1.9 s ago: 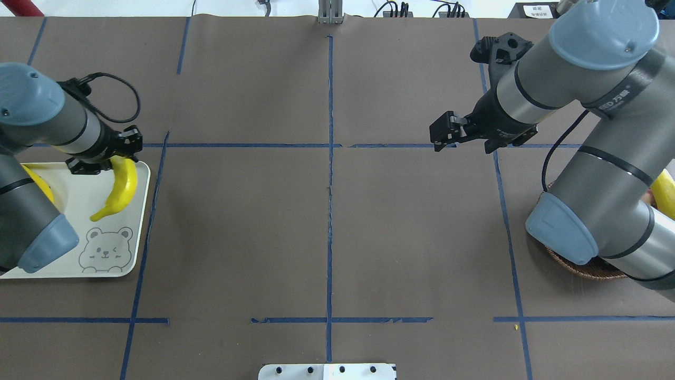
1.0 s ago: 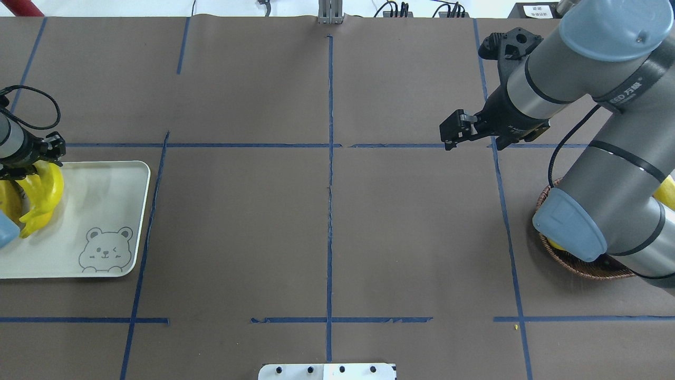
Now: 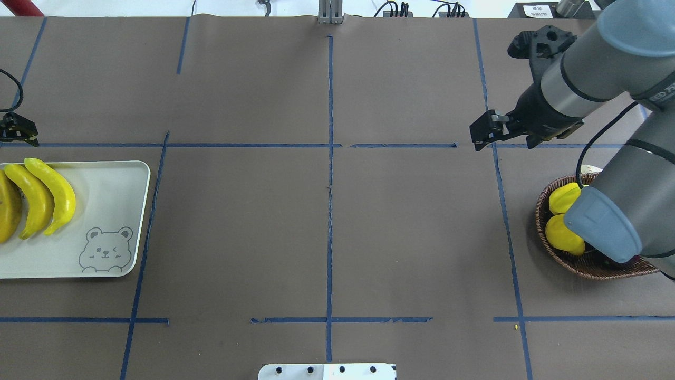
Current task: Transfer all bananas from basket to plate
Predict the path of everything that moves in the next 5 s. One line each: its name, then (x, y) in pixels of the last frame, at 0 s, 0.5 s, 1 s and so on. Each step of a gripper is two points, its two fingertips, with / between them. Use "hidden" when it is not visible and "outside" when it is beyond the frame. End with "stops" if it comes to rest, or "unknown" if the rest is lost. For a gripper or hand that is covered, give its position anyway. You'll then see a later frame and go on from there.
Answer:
yellow banana: hidden (665, 206) (665, 205) (666, 204) (666, 204) (666, 204) (665, 197) (662, 182) (658, 167) (564, 152) (461, 143)
robot's left gripper: outside/(36, 140) (4, 147)/(47, 135) (9, 147)/(51, 135) (10, 147)/(52, 135) (10, 147)/(52, 135) (10, 147)/(52, 135) (10, 147)/(52, 135) (10, 147)/(52, 135) (15, 145)/(57, 133) (73, 143)/(113, 133) (170, 149)/(207, 135)
robot's right gripper: (515, 150)/(564, 143) (611, 187)/(659, 174) (655, 224)/outside (666, 232)/outside (667, 231)/outside (663, 227)/outside (663, 224)/outside (669, 218)/outside (652, 189)/(668, 188) (562, 162)/(577, 162) (450, 160)/(466, 161)

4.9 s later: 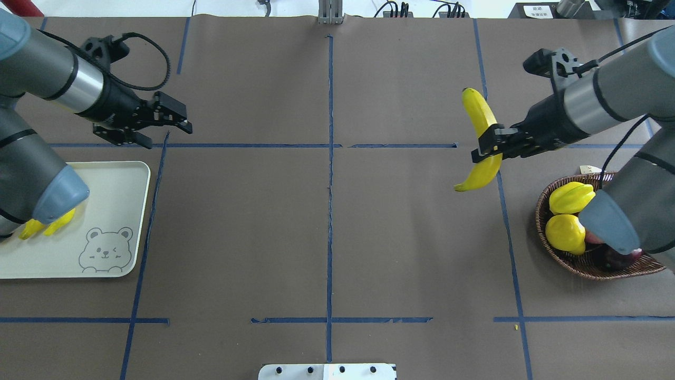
yellow banana: (487, 141) (395, 148) (357, 160) (330, 173) (322, 180) (322, 180) (322, 181) (321, 182) (257, 166) (164, 151) (111, 172)
robot's left gripper: (147, 143)/(184, 130) (219, 151)/(254, 131) (264, 149)/(300, 124) (289, 154)/(325, 128) (301, 168)/(337, 144) (315, 165)/(337, 152) (319, 164)/(338, 152) (317, 161)/(330, 153) (260, 147)/(271, 138) (153, 134)/(162, 125) (74, 162)/(84, 152)
robot's right gripper: (477, 158)/(492, 159) (382, 166)/(398, 168) (334, 183)/(351, 185) (311, 195)/(328, 197) (307, 196)/(324, 198) (306, 196)/(324, 198) (306, 196)/(324, 198) (301, 185)/(336, 191) (340, 151)/(382, 162) (400, 137)/(445, 143) (461, 124)/(507, 122)

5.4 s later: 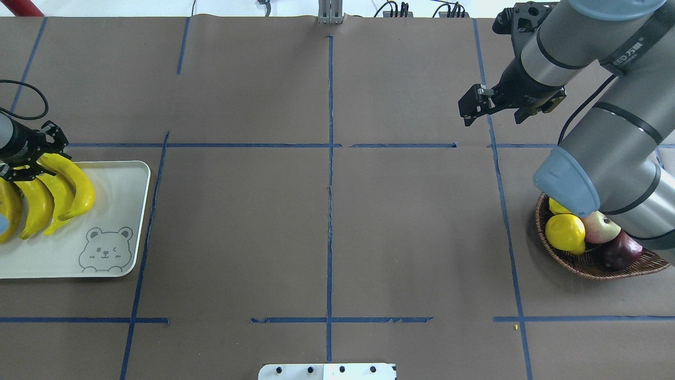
robot's left gripper: (46, 174)/(64, 157) (11, 166)/(48, 142) outside outside outside outside outside outside stops
robot's right gripper: (470, 121)/(516, 118) (493, 112)/(541, 108) (574, 113)/(622, 102) (674, 130)/outside outside outside outside outside outside outside outside

